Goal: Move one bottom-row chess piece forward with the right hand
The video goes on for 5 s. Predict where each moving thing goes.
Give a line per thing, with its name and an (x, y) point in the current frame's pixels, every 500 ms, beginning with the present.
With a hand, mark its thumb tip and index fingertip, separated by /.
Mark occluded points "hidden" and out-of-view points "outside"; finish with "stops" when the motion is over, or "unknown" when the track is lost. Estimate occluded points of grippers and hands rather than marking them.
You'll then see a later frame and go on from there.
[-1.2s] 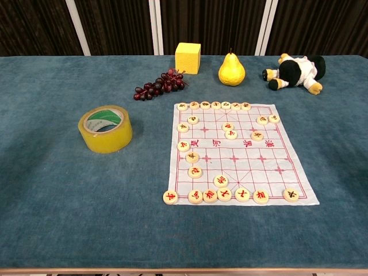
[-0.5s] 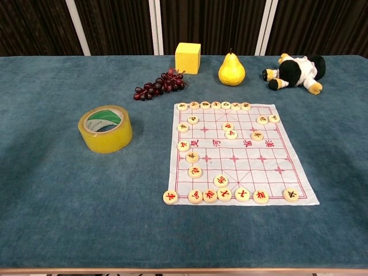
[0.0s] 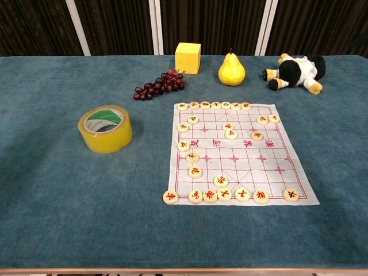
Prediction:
round cream chess piece with red character: (261, 197) (261, 197) (261, 197) (261, 197) (261, 197) (260, 196) (260, 194) (258, 183) (248, 168) (231, 166) (223, 167)
right robot hand: outside (296, 185)/(270, 145) (278, 205)/(263, 175) (270, 209)/(259, 185) (265, 206)/(258, 186) (263, 203)/(258, 186) (262, 202)/(259, 185) (260, 192)/(257, 174) (250, 177)/(248, 160) (232, 174)/(231, 158) (225, 174)/(223, 159)

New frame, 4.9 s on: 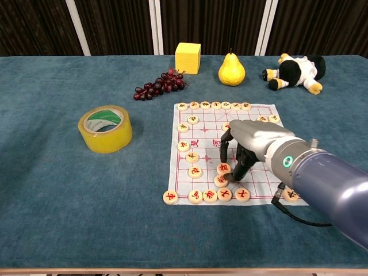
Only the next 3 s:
right robot hand: (225, 176)/(224, 162) (224, 171)/(223, 156) (225, 170)/(224, 156) (225, 172)/(224, 157) (225, 171)/(222, 154) (225, 162)/(219, 137) (285, 125)/(289, 110)

